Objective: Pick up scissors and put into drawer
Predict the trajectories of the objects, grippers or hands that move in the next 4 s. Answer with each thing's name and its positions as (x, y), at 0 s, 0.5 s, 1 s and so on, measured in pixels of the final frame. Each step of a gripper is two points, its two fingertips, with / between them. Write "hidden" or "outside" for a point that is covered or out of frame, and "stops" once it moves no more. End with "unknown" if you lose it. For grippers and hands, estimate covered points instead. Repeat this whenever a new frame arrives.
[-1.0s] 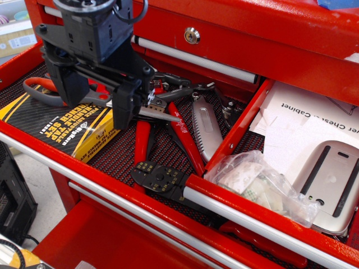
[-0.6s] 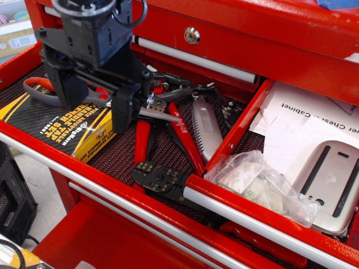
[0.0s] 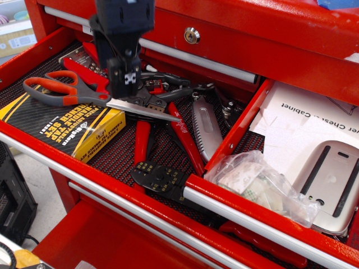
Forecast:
scissors with orange and gray handles: (90, 98) (90, 98) (90, 98) (89, 99) (87, 103) (81, 110) (86, 86) (174, 85) (270, 121)
black robot gripper: (107, 68)/(122, 98) (122, 72)/(112, 101) (115, 78)/(101, 108) (108, 90)/(96, 116) (102, 102)/(96, 117) (101, 109)/(96, 123) (110, 87)/(112, 100) (200, 87)/(201, 101) (287, 115)/(293, 130)

